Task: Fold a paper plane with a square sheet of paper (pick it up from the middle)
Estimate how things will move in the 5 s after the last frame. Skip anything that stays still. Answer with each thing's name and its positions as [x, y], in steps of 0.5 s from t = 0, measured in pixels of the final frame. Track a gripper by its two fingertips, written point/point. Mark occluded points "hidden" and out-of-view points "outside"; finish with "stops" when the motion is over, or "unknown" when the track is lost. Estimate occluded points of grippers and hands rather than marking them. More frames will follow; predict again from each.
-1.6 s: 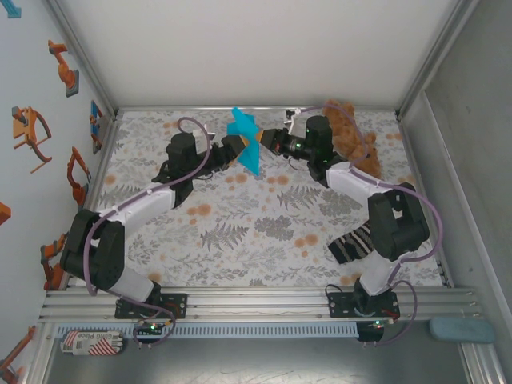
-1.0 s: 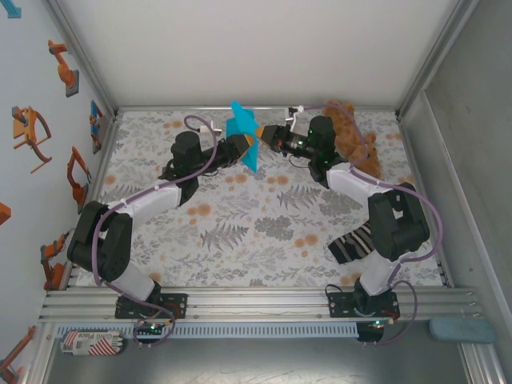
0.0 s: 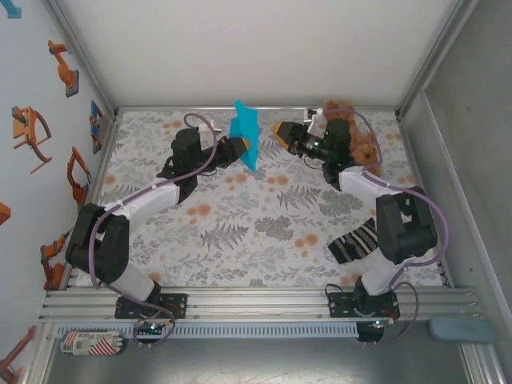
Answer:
blue folded paper: [246, 134] [232, 148] [219, 163] hidden hidden hidden [234, 178] [247, 179] [265, 183] [269, 185] [269, 185]
robot's left gripper: [250, 145]/[250, 145] [230, 152]/[231, 152] [222, 172]/[223, 173] [227, 181]/[229, 183] [239, 188]/[248, 192] [236, 185]/[253, 186] [217, 183]/[235, 180] [230, 186]/[245, 181] [256, 194]/[267, 187] [258, 195]/[264, 190] [261, 189]/[267, 184]
robot's right gripper: [272, 128]/[274, 134] [295, 140]/[306, 145] [310, 151]/[323, 155] [315, 153]/[327, 158] [313, 156]/[324, 161] [310, 157]/[321, 163] [307, 159]/[318, 165] [298, 168]/[306, 174] [282, 189]/[287, 193] [272, 192]/[273, 193] [274, 195]/[275, 196]

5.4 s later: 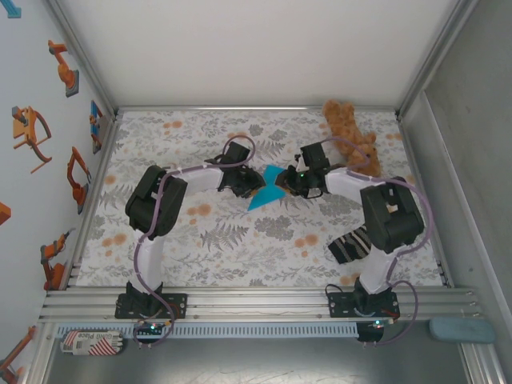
blue folded paper: [269, 186] [269, 185] [269, 185] [271, 184] [273, 182] [276, 180] [278, 180] [279, 181] [281, 182] stops
robot's left gripper: [258, 191]/[264, 188] [259, 191]/[264, 187] [259, 191]/[264, 187] [258, 191]/[264, 186] [250, 187]/[259, 182] [258, 185]/[271, 188] [268, 189]/[276, 198] [269, 191]/[273, 198] [270, 193]/[276, 201] [273, 195]/[276, 200] [273, 199]/[275, 203]
robot's right gripper: [276, 184]/[280, 187] [280, 191]/[286, 197] [276, 189]/[280, 194] [275, 188]/[277, 191] [279, 188]/[279, 188] [281, 185]/[281, 185] [284, 184]/[284, 184] [284, 184]/[284, 184] [284, 187]/[284, 187] [285, 188]/[285, 188] [288, 182]/[293, 191]

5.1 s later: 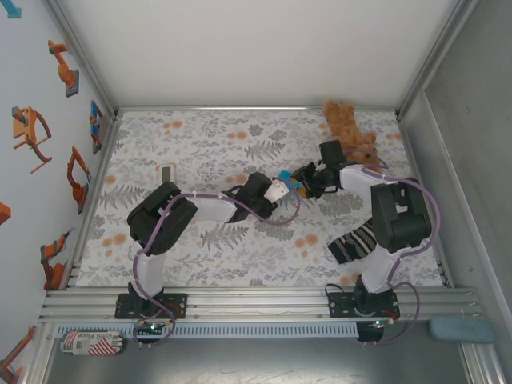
robot's right gripper: [291, 180]/[297, 190] [301, 176]/[308, 185] [302, 181]/[310, 188] [283, 189]/[293, 194] [280, 190]/[292, 194] [279, 190]/[292, 195] [279, 189]/[292, 194] [278, 189]/[290, 193] [276, 176]/[280, 177] [276, 186]/[277, 187] [274, 187]/[276, 188]

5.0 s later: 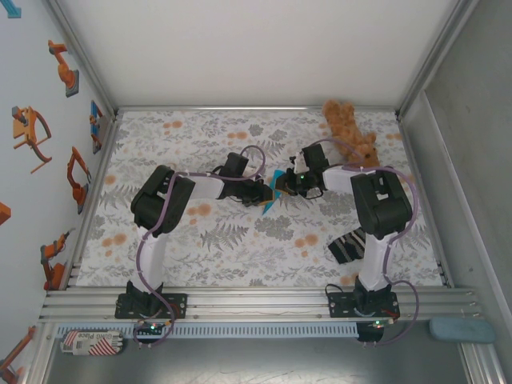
robot's right gripper: [274, 187]/[276, 188] [276, 184]/[278, 185] [276, 189]/[278, 189] [275, 189]/[277, 190] [276, 190]/[278, 191] [276, 189]/[278, 190] [274, 188]/[276, 189] [280, 184]/[287, 187] [279, 189]/[289, 190] stops

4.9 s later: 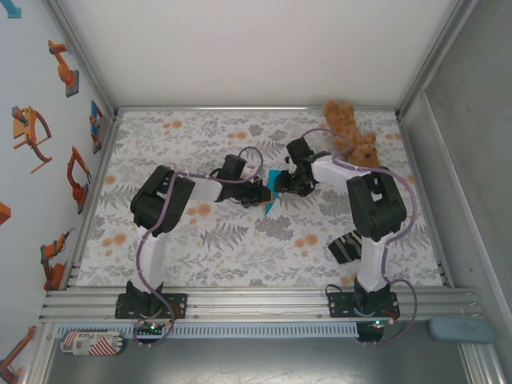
robot's right gripper: [278, 190]/[290, 191] [274, 188]/[277, 189] [271, 189]/[272, 189] [271, 189]/[272, 190] [271, 189]/[272, 190] [270, 189]/[272, 190] [269, 189]/[271, 190] [266, 191]/[268, 191] [269, 187]/[270, 187] [269, 194]/[270, 194] [269, 196]/[269, 196]

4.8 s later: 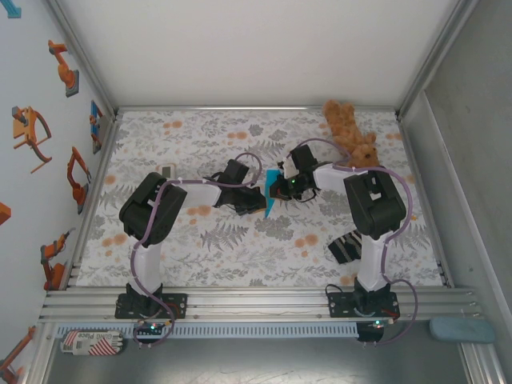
robot's left gripper: [266, 209]/[267, 209] [266, 209]/[267, 209] [266, 210]/[268, 209] [265, 210]/[268, 209] [271, 209]/[272, 209] [271, 211]/[272, 211] [271, 213]/[272, 212] [271, 213]/[273, 213] [271, 218]/[273, 218] [271, 209]/[273, 208] [268, 207]/[269, 207]

